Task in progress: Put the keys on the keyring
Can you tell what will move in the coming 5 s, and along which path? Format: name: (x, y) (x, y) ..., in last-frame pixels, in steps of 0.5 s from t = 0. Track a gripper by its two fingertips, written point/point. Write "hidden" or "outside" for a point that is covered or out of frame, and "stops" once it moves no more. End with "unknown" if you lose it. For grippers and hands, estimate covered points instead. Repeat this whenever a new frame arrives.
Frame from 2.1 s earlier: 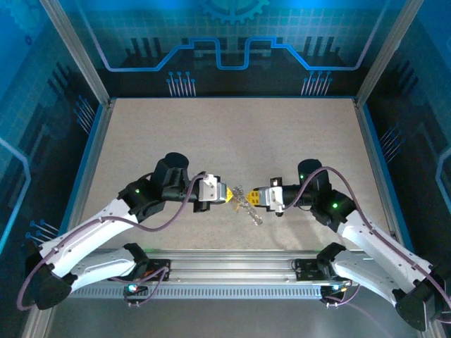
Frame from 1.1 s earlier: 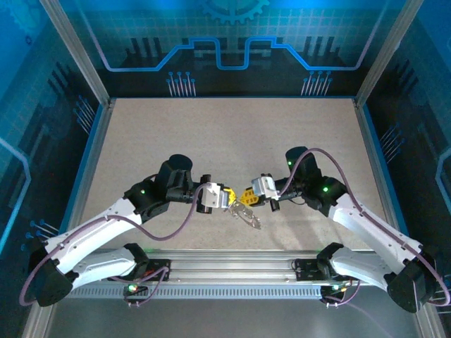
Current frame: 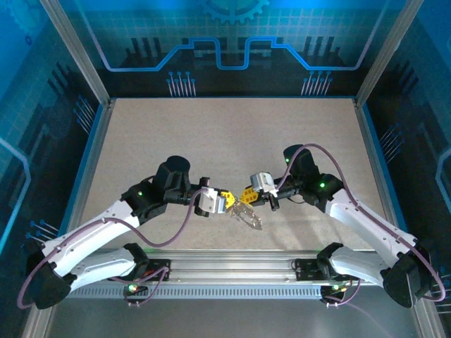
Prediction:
key with yellow tag: (234, 205) (245, 201) (245, 198) (245, 195) (245, 196) (245, 197) (244, 198) (244, 199) (240, 199) (236, 200) (236, 203)
robot's left gripper: (234, 200)/(234, 201) (235, 202)/(235, 202) (236, 202)/(236, 202) (234, 196)/(234, 206) (226, 186)/(229, 197) (233, 189)/(235, 201) (237, 195)/(238, 203) (239, 196)/(239, 199) (238, 197)/(238, 197) (232, 197)/(232, 197) (230, 203)/(230, 203)
robot's right gripper: (241, 199)/(241, 199) (242, 198)/(242, 198) (242, 194)/(242, 194) (242, 189)/(242, 189) (244, 192)/(244, 191) (242, 193)/(242, 192) (242, 193)/(242, 192) (241, 194)/(241, 194) (242, 195)/(242, 194) (241, 205)/(240, 198) (241, 204)/(240, 197)

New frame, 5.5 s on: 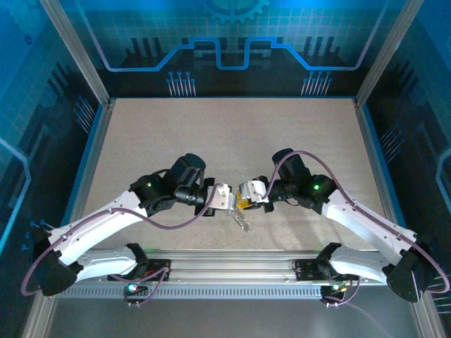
robot's left gripper: (232, 204)/(232, 204) (231, 203)/(231, 203) (219, 194)/(220, 206) (229, 197)/(230, 208) (231, 198)/(231, 204) (232, 200)/(232, 203) (230, 200)/(230, 201) (228, 202)/(228, 202) stops

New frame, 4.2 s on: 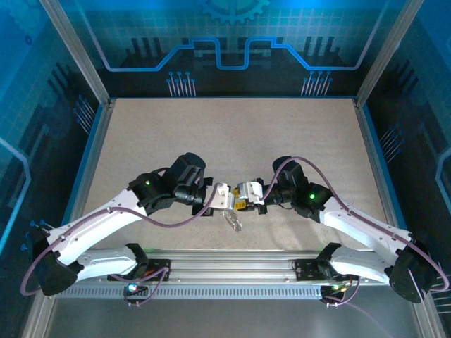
large metal keyring with small rings: (232, 216) (232, 216) (233, 216) (231, 210) (232, 213) (234, 212) (233, 213) (229, 217) (225, 222) (227, 219) (227, 218)
key with yellow tag: (231, 205) (233, 207) (234, 208) (232, 204) (231, 205) (229, 204) (226, 206) (225, 210) (228, 215) (222, 214) (218, 212)
robot's left gripper: (228, 204)/(228, 204) (228, 202)/(228, 203) (226, 198)/(226, 206) (222, 197)/(223, 208) (222, 193)/(223, 201) (223, 200)/(224, 206) (223, 206)/(223, 206) (221, 208)/(221, 209) (220, 210)/(220, 211) (216, 201)/(216, 211) (218, 201)/(219, 208)
robot's right gripper: (231, 204)/(231, 198) (231, 203)/(230, 200) (230, 203)/(230, 203) (229, 199)/(229, 198) (229, 199)/(229, 199) (229, 200)/(229, 199) (229, 204)/(228, 204) (228, 209)/(227, 205) (226, 213)/(225, 210) (224, 209)/(224, 208) (223, 206)/(223, 206)

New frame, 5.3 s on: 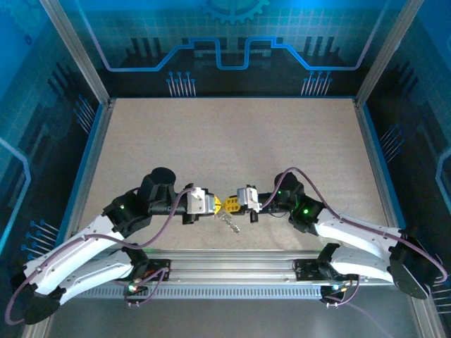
large metal keyring with small rings: (226, 218) (228, 218) (225, 219) (221, 221) (223, 217) (221, 215) (220, 215) (218, 218) (216, 223) (215, 221) (215, 218)
key with yellow tag: (221, 210) (225, 211) (224, 212) (218, 212) (215, 213) (214, 210) (217, 208) (217, 211) (212, 215) (209, 215) (205, 215)
robot's left gripper: (220, 204)/(220, 207) (219, 204)/(219, 210) (219, 207)/(219, 208) (219, 206)/(219, 206) (218, 202)/(218, 208) (208, 203)/(208, 208) (214, 205)/(214, 206) (214, 206)/(214, 211) (213, 205)/(213, 214) (210, 204)/(210, 211) (202, 208)/(203, 217)
robot's right gripper: (223, 206)/(223, 206) (223, 206)/(223, 206) (223, 208)/(223, 207) (222, 209)/(222, 205) (220, 206)/(220, 205) (219, 204)/(219, 203) (219, 205)/(219, 205) (217, 210)/(217, 210) stops

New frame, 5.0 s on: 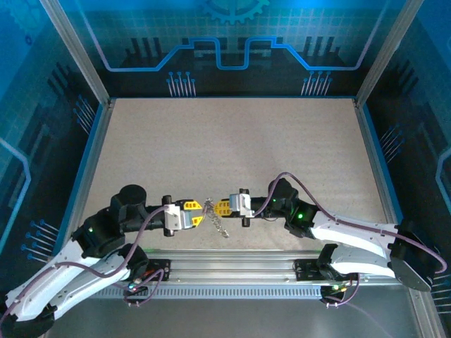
robot's left gripper: (202, 208)/(202, 216) (210, 204)/(210, 218) (211, 208)/(211, 216) (207, 205)/(207, 218) (205, 201)/(207, 215) (206, 208)/(207, 215) (207, 209)/(208, 211) (206, 214)/(206, 214) (206, 218)/(207, 219) (201, 208)/(202, 224) (203, 210)/(204, 216)

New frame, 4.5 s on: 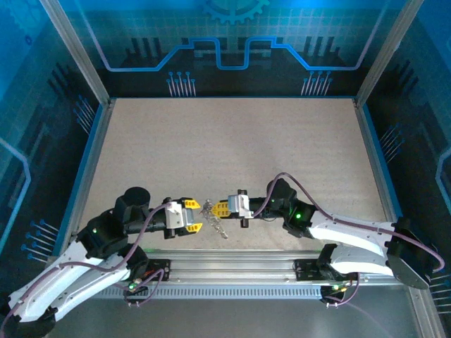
key with yellow tag: (212, 218) (212, 218) (211, 217) (210, 216) (209, 215) (209, 215) (209, 214) (209, 212) (212, 209) (214, 207) (214, 206)
robot's left gripper: (200, 208)/(202, 223) (203, 210)/(204, 216) (205, 204)/(206, 209) (206, 206)/(207, 211) (206, 207)/(207, 213) (207, 206)/(208, 215) (209, 207)/(209, 213) (209, 206)/(209, 207) (212, 204)/(212, 204) (213, 201)/(212, 205) (212, 198)/(212, 205)
robot's right gripper: (213, 210)/(213, 210) (213, 210)/(213, 210) (213, 211)/(213, 210) (213, 210)/(213, 210) (213, 210)/(213, 210) (213, 210)/(213, 209) (214, 210)/(214, 209) (215, 208)/(215, 204) (217, 206)/(217, 202) (215, 204)/(215, 203) (219, 200)/(219, 200)

